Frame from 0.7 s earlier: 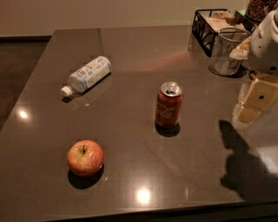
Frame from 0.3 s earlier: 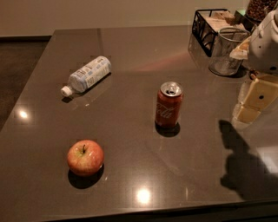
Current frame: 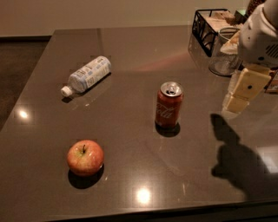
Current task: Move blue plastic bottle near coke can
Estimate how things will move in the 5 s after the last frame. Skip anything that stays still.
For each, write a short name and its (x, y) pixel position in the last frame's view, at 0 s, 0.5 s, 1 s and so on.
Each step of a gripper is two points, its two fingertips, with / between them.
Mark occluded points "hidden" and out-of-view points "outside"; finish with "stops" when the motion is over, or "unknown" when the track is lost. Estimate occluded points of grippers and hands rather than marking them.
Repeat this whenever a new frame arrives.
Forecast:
blue plastic bottle: (88, 76) (88, 76) (88, 76) (88, 76) (88, 76) (88, 76) (88, 76) (88, 76) (87, 76) (89, 76) (103, 77)
robot gripper: (228, 116)/(222, 51) (205, 98)/(202, 43) (177, 78)/(179, 32) (147, 69)/(149, 35) (126, 68)/(125, 42) (118, 75)/(110, 52) (113, 80)/(100, 59) (109, 84)/(94, 65) (107, 83)/(94, 67) (108, 79)/(99, 67) (123, 79)/(113, 67)

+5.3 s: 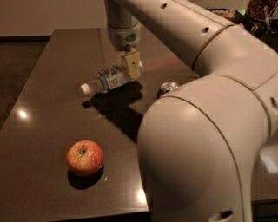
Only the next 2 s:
blue plastic bottle: (114, 78) (132, 81) (148, 85) (160, 88) (165, 90)
robot gripper: (134, 80)/(124, 68) (152, 85)/(141, 72) (170, 89)/(158, 75) (181, 94)/(169, 79) (186, 98)/(175, 82)

